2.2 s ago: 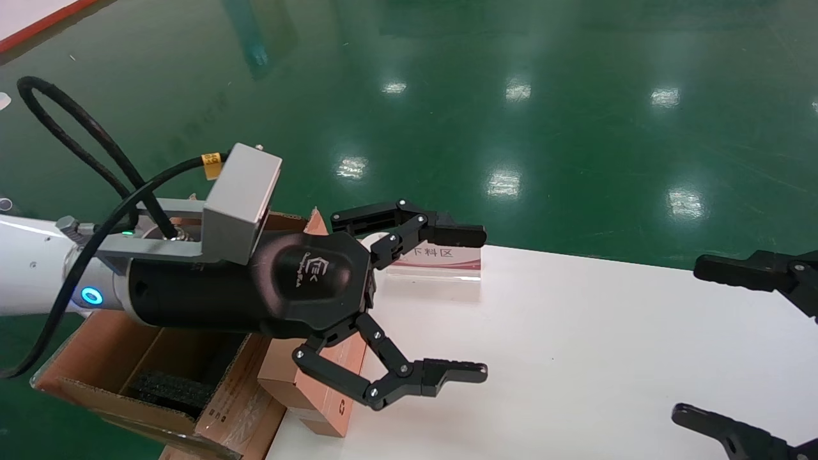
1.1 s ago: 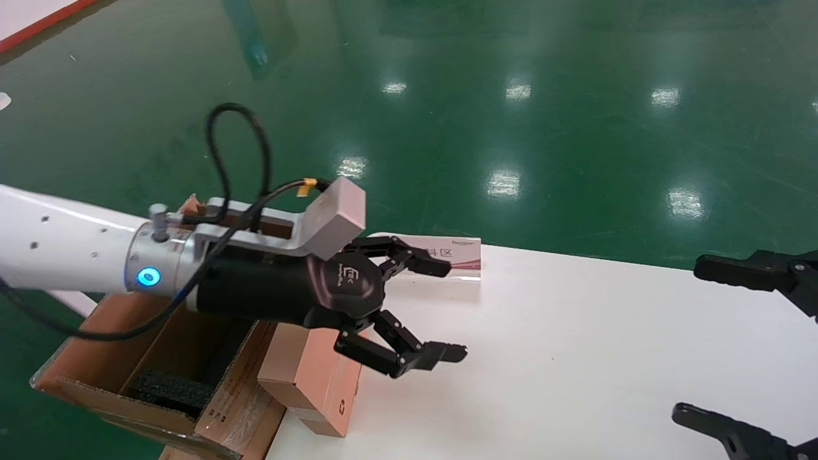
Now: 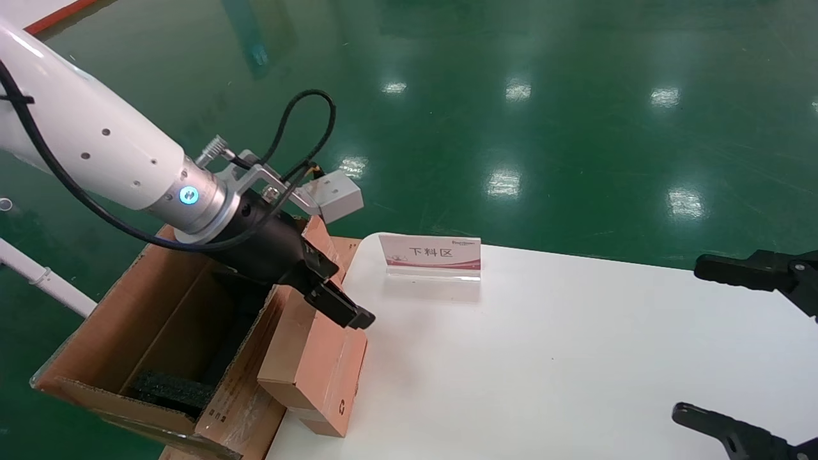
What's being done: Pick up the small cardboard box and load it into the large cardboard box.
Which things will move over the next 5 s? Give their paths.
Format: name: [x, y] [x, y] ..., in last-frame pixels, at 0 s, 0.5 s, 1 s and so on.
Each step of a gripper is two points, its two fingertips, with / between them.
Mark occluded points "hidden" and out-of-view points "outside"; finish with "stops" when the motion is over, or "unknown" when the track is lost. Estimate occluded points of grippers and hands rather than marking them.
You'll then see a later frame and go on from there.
small cardboard box: [314, 349] [314, 349] [314, 349] [314, 349] [314, 349] [312, 348] [308, 346] [313, 332] [328, 249] [307, 145] [237, 145]
robot's left gripper: [371, 316]/[348, 273] [343, 306]/[316, 267] [329, 324]/[301, 284] [325, 333]/[296, 294] [323, 334]/[294, 296] [323, 333]/[295, 297] [320, 329]/[301, 304] [322, 317]/[310, 302] [336, 237]/[324, 226] [297, 127]/[284, 117] [228, 117]/[216, 106]
robot's right gripper: [682, 419]/[697, 265] [682, 419]/[697, 265] [682, 419]/[696, 265] [682, 419]/[696, 265] [682, 419]/[697, 264] [682, 418]/[696, 265] [671, 400]/[685, 273] [656, 364]/[665, 295] [653, 347]/[658, 307] [657, 368]/[667, 292] [673, 403]/[687, 271]

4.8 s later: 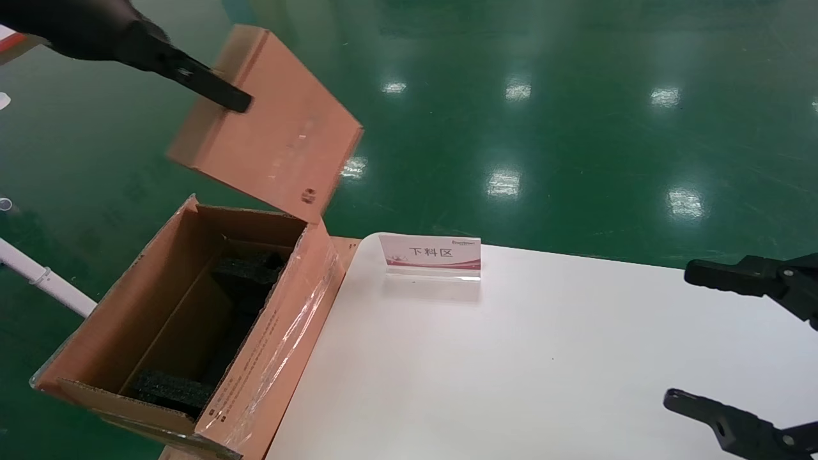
small cardboard box: [265, 124] [196, 177] [154, 235] [138, 271] [133, 292] [127, 296] [128, 288] [131, 284] [136, 289] [144, 298] [150, 308]
robot's left gripper: [256, 111]/[243, 100] [196, 153]/[185, 140] [161, 214]/[151, 202] [150, 252]/[139, 242] [147, 271]/[136, 262] [140, 272]/[129, 262] [142, 262]/[130, 252] [145, 262]/[133, 253] [148, 268]/[137, 260] [153, 276]/[143, 268] [149, 279]/[139, 271]
robot's right gripper: [666, 391]/[679, 278] [680, 415]/[694, 266] stops

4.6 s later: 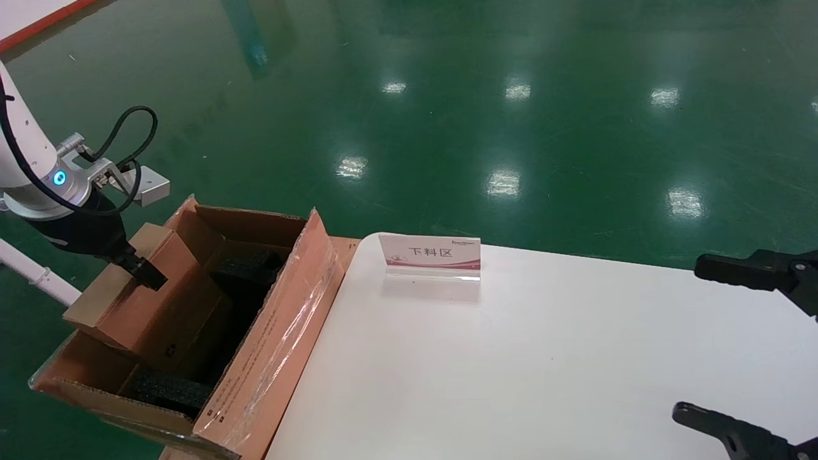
small cardboard box: [146, 300] [151, 310] [156, 319] [209, 354] [220, 360] stops
robot's left gripper: [153, 277]/[143, 269] [149, 279]/[139, 271] [151, 282]/[134, 268] [160, 280]/[131, 257] [216, 233]/[184, 201] [275, 214]/[245, 178] [355, 261]/[334, 219] [434, 318]/[421, 264] [488, 361]/[483, 284] [490, 376]/[492, 268] [479, 376]/[482, 259]

